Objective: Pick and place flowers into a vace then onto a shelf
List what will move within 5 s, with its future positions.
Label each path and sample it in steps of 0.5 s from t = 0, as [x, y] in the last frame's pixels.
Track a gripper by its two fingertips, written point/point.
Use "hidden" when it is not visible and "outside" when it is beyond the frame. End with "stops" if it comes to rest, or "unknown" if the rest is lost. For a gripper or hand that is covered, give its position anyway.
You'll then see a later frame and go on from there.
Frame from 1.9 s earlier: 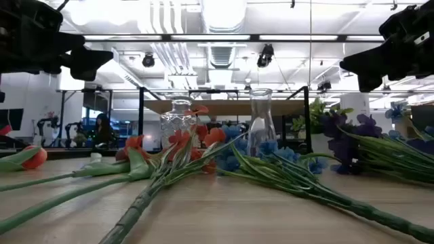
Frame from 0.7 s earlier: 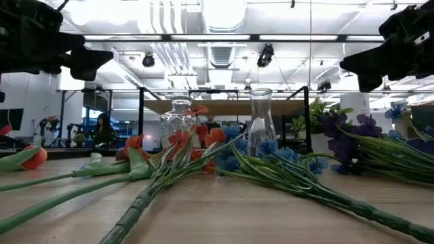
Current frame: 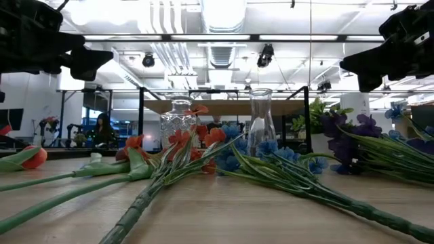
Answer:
robot's left gripper: [111, 64]/[85, 53] [111, 64]/[85, 54] [111, 60]/[85, 49] outside outside outside outside [128, 13]/outside [139, 30]/outside outside [83, 23]/outside
robot's right gripper: [342, 64]/[340, 66] [342, 62]/[340, 65] [349, 6]/[346, 11] outside outside outside outside outside outside outside outside

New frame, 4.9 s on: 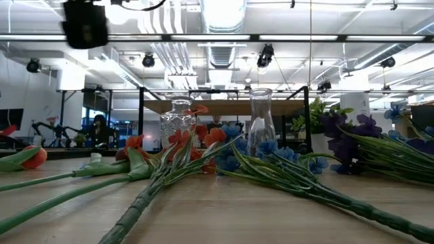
orange tulip: [19, 160] [19, 160] [19, 160] [19, 160] [20, 160] [21, 160] [23, 161] [31, 156] [50, 120] [94, 84] [143, 48]
robot's left gripper: [99, 13]/outside [40, 69]/[59, 54] outside/[23, 114] outside/[16, 149] outside/[16, 173] outside/[13, 173] outside/[7, 172] [4, 168]/[9, 169] [53, 126]/[54, 126] [111, 56]/[112, 56] outside

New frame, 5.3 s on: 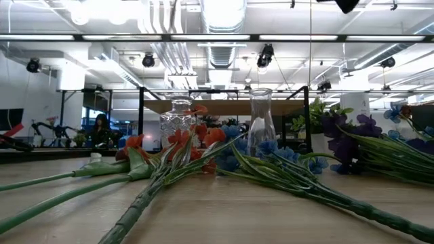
orange tulip: [172, 27] [205, 31] [237, 35] [255, 42] [254, 54] [257, 64] [260, 70] [262, 73] [268, 76] [273, 79] [273, 79]
robot's left gripper: outside outside outside outside [250, 4]/[251, 2] [252, 23]/[257, 18] [249, 40]/[255, 32] [232, 51]/[240, 46] [175, 39]/[181, 25] [134, 72]/[146, 61] [109, 124]/[124, 123]
robot's right gripper: outside/[318, 1] [326, 7]/[325, 11] [335, 29]/[334, 32] [337, 33]/[336, 36] stops

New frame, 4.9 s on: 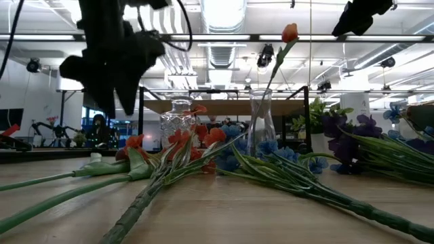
dark red tulip: [83, 170] [83, 170] [81, 170] [80, 170] [76, 169] [69, 166] [102, 113] [135, 59] [186, 31] [242, 39] [254, 44]
robot's left gripper: [113, 118]/[128, 115] [106, 140]/[121, 141] [107, 154]/[122, 156] [97, 167]/[112, 169] [95, 168]/[107, 170] [99, 167]/[100, 168] [112, 132]/[113, 132] [170, 17]/[170, 17] outside outside outside
robot's right gripper: [335, 33]/[334, 36] [336, 34]/[335, 36] [336, 34]/[335, 36] [336, 34]/[335, 36] [336, 34]/[335, 36] [336, 34]/[335, 36] [336, 34]/[335, 36] [332, 30]/[331, 32] [328, 27]/[327, 30] stops

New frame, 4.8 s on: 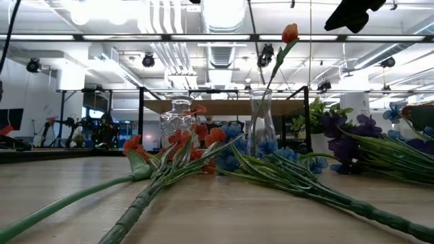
dark red tulip: [256, 41] [252, 49] [254, 63] [257, 70] [260, 73] [264, 75] stops
robot's left gripper: outside outside [250, 17]/[255, 12] [250, 33]/[255, 22] [245, 26]/[248, 13] [185, 40]/[188, 24] [150, 60]/[157, 43] [123, 125]/[140, 113] [112, 157]/[134, 152] [121, 162]/[141, 159] [122, 179]/[143, 176]
robot's right gripper: [327, 27]/[326, 30] [328, 31]/[327, 33] [329, 35]/[328, 38] [327, 34]/[326, 36] [328, 34]/[327, 37] [328, 36]/[327, 38] [329, 37]/[328, 39] [332, 39]/[330, 41] [336, 43]/[335, 45] stops

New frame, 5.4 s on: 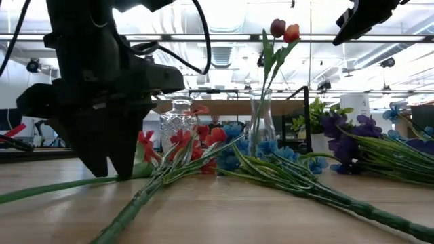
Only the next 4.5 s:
dark red tulip: [106, 178] [104, 176] [102, 174] [81, 170] [52, 157] [47, 153] [46, 165] stops
red-orange flower bunch: [170, 169] [170, 169] [168, 169] [158, 169] [140, 170] stops
robot's left gripper: [97, 180]/[117, 181] [104, 179]/[120, 182] [107, 180]/[109, 181] [68, 176]/[70, 176] outside outside outside outside/[16, 171] [1, 178]/[26, 177] [14, 176]/[23, 175]
robot's right gripper: [337, 43]/[335, 45] [338, 47]/[336, 48] [342, 59]/[340, 60] stops

